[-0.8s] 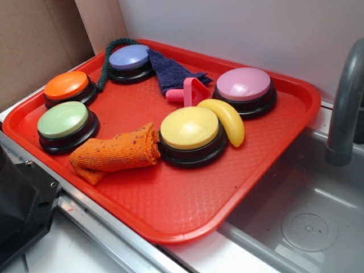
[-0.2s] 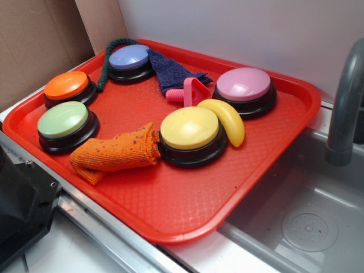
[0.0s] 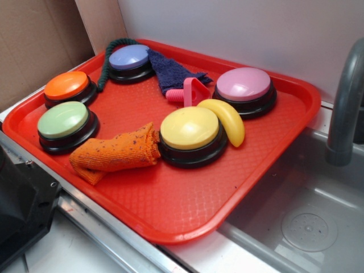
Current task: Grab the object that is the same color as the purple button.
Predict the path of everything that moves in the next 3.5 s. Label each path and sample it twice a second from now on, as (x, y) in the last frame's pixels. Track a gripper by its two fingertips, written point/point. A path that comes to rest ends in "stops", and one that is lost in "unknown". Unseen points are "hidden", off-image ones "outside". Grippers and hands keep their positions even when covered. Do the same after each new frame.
dark purple cloth: (172, 73) (172, 73) (172, 73) (172, 73) (174, 74) (176, 74) (171, 71) (166, 67)
robot's right gripper: outside (99, 21)/(144, 12) (139, 58)/(178, 47) (153, 85)/(189, 75) (159, 84)/(191, 73) (165, 81)/(186, 74) (167, 79)/(186, 74) (157, 65)/(174, 63)

